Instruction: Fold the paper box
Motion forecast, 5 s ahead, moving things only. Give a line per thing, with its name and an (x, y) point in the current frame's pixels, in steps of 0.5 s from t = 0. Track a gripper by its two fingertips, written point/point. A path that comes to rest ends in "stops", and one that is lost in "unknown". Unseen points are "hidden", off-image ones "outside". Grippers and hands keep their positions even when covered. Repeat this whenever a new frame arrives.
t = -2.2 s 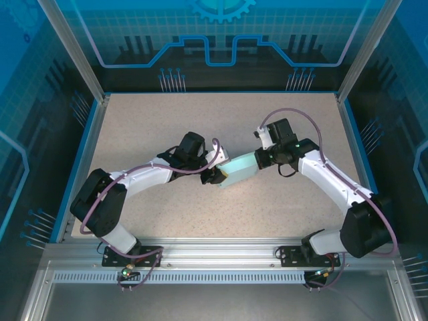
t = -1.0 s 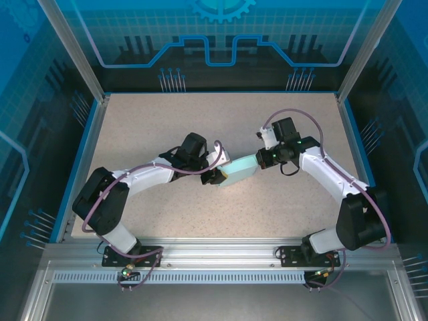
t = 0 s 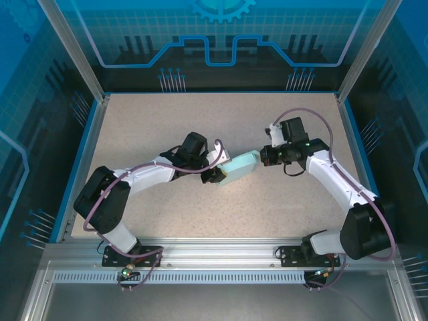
robot's right gripper: (262, 157)/(262, 157) (260, 156)/(267, 154) (255, 154)/(261, 148) (253, 154)/(256, 151) (254, 151)/(254, 150) (254, 151)/(254, 151) (254, 151)/(254, 151) (254, 152)/(254, 152) (255, 153)/(255, 153) (256, 155)/(256, 155) (258, 156)/(258, 156)

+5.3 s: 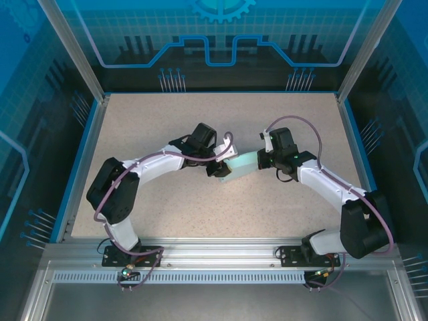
robot's left gripper: (227, 162)/(229, 170) (226, 162)/(228, 170) (226, 162)/(228, 170) (225, 162)/(228, 169) (226, 161)/(228, 169) (225, 161)/(227, 169) (225, 161)/(227, 169) (213, 159)/(219, 171) (213, 156)/(220, 164) (219, 157)/(222, 160) (219, 158)/(219, 158)

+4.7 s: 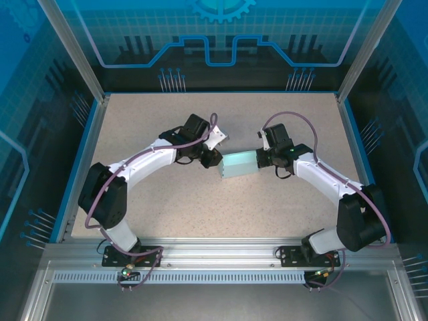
robot's left gripper: (219, 158)/(220, 160) (219, 158)/(219, 158) (221, 157)/(221, 157) (222, 155)/(222, 155) (223, 154)/(224, 154) (223, 153)/(224, 153) (222, 156)/(223, 156) (220, 156)/(225, 157) (208, 147)/(221, 151) (225, 140)/(236, 144) (230, 155)/(239, 157)

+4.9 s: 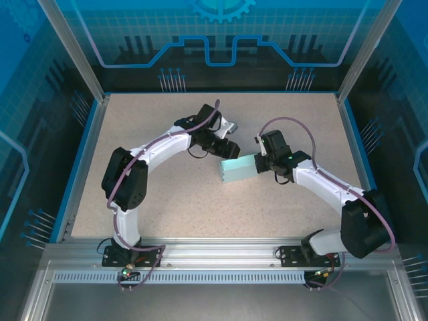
robot's left gripper: (230, 154)/(238, 156) (233, 158)/(239, 160) (234, 159)/(239, 161) (235, 159)/(240, 161) (235, 159)/(240, 161) (234, 159)/(241, 162) (217, 162)/(230, 164) (215, 166)/(226, 164) (220, 167)/(226, 165) stops
robot's right gripper: (261, 158)/(261, 158) (261, 158)/(261, 158) (259, 159)/(263, 158) (260, 151)/(269, 149) (256, 151)/(264, 150) (256, 155)/(264, 154) (257, 155)/(264, 155) (257, 155)/(264, 155) (259, 159)/(266, 158) (260, 163)/(265, 163) (258, 165)/(264, 166)

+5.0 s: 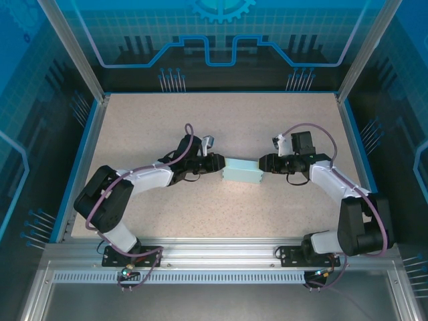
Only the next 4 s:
light blue paper box: (243, 171) (237, 157) (232, 144) (230, 146) (229, 156) stops
robot's left gripper: (221, 165)/(225, 164) (219, 161)/(222, 160) (210, 141)/(214, 139) (210, 143)/(214, 142) (209, 166)/(214, 165) (203, 171)/(213, 169) (173, 146)/(193, 146) (134, 150)/(160, 150) (141, 152)/(163, 152)
robot's right gripper: (258, 165)/(264, 166) (255, 162)/(260, 164) (245, 134)/(250, 135) (245, 139)/(250, 140) (244, 159)/(249, 159) (247, 164)/(254, 165) (265, 145)/(282, 141) (284, 159)/(309, 157) (279, 152)/(302, 149)

